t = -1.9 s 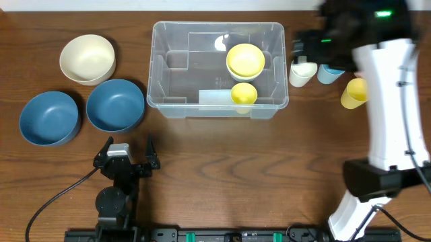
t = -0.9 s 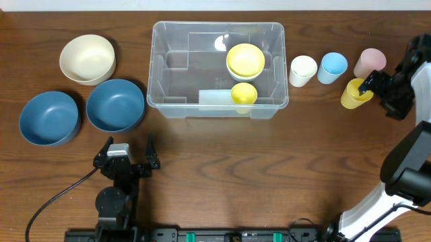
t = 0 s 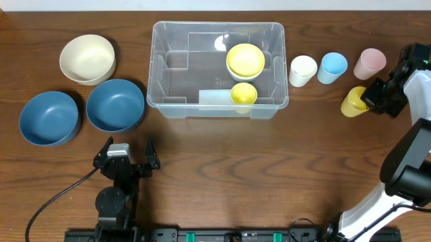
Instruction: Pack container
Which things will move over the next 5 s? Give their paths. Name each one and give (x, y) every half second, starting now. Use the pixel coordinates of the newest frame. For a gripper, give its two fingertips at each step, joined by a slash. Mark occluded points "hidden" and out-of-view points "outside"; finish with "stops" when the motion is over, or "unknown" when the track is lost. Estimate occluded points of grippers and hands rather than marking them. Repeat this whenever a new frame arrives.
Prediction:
yellow cup: (355, 102) (312, 122) (292, 125) (279, 97) (262, 83) (246, 89) (242, 95) stops
right gripper: (364, 99)/(369, 106) (323, 115)/(329, 119) (301, 121)/(309, 123) (288, 96)/(296, 98) (271, 81)/(278, 83) (254, 85)/(261, 86) (247, 86)/(262, 86) (244, 70)/(265, 69) (285, 64)/(307, 67) (336, 60)/(358, 70) (366, 59)/(386, 70)

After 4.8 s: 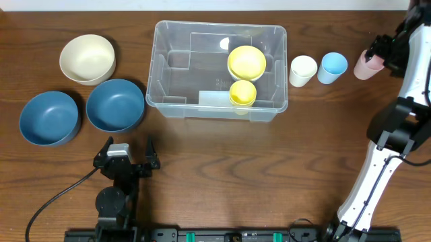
pink cup: (370, 64) (367, 65) (368, 67) (367, 64) (368, 54) (296, 61) (242, 71) (242, 81) (242, 90) stops
right gripper: (367, 58)/(389, 71) (368, 61)/(382, 69) (372, 64)/(379, 69) (374, 61)/(380, 66) (379, 50)/(386, 55) (307, 59)/(314, 62) (250, 70)/(260, 70) (249, 74)/(262, 74) (247, 78)/(264, 77) (282, 71)/(303, 74) (327, 61)/(351, 70)

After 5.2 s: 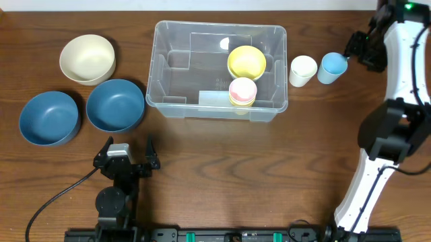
light blue cup: (332, 68) (334, 71) (307, 60) (272, 55) (241, 82) (241, 85) (242, 89) stops
white cup: (302, 71) (302, 71) (302, 71) (302, 71) hidden (302, 71) (302, 71) (301, 72) (307, 69) (299, 62) (255, 66)
right gripper: (345, 56)/(370, 69) (340, 66)/(350, 72) (314, 59)/(321, 62) (280, 57)/(288, 58) (246, 82)/(255, 82) (252, 75)/(265, 74) (282, 64)/(302, 65) (312, 62)/(328, 66) (313, 64)/(320, 68) (305, 61)/(313, 64) (262, 68)/(270, 69)

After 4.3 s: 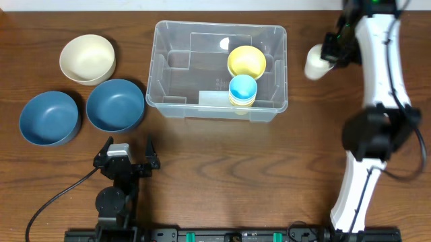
white cup: (319, 62) (268, 63) (250, 73) (245, 80) (244, 83) (243, 87) stops
left gripper: (110, 137)/(150, 137) (110, 137)/(150, 137) (110, 137)/(150, 137) (110, 137)/(150, 137) (110, 137)/(150, 137) (110, 137)/(150, 137) (105, 140)/(146, 139) (109, 132)/(149, 136) (115, 118)/(136, 133) (106, 113)/(93, 140) (96, 115)/(72, 153)
right gripper: (326, 58)/(333, 62) (274, 65)/(282, 66) (256, 73)/(264, 74) (275, 70)/(289, 72) (315, 58)/(338, 65) (354, 46)/(387, 58) (371, 47)/(403, 63) (380, 48)/(412, 66) stops

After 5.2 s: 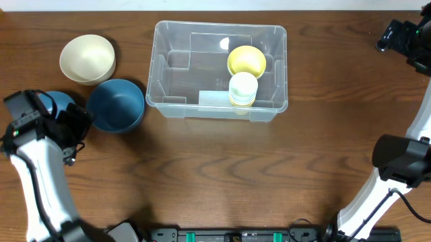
dark blue bowl: (115, 106) (119, 106) (123, 107) (117, 104) (111, 90) (131, 72) (165, 66) (198, 64) (205, 75) stops
left gripper: (92, 117)/(70, 160) (100, 119)/(85, 147) (109, 121)/(101, 134) (103, 120)/(98, 124) (93, 109)/(89, 113) (112, 90)/(108, 95) (146, 79)/(142, 82) (179, 71)/(174, 73) (187, 76)/(180, 78) (186, 66)/(173, 70) (169, 60)/(149, 68)

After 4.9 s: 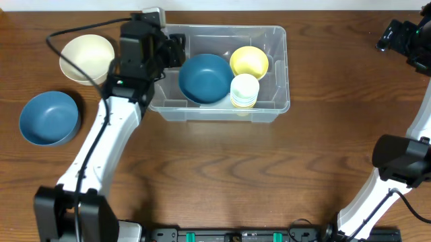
dark blue bowl: (50, 118) (50, 118) (50, 118) (51, 119) (55, 113) (80, 95) (135, 59) (176, 45) (197, 66) (204, 76) (205, 79)
left gripper: (185, 54)/(165, 61) (106, 83)/(85, 99) (96, 101)/(73, 112) (83, 106)/(77, 111) (84, 99)/(78, 104) (108, 89)/(102, 92) (165, 72)/(159, 71) (205, 67)/(200, 64) (222, 80)/(218, 77) (204, 72)/(191, 63) (154, 44)/(138, 35)

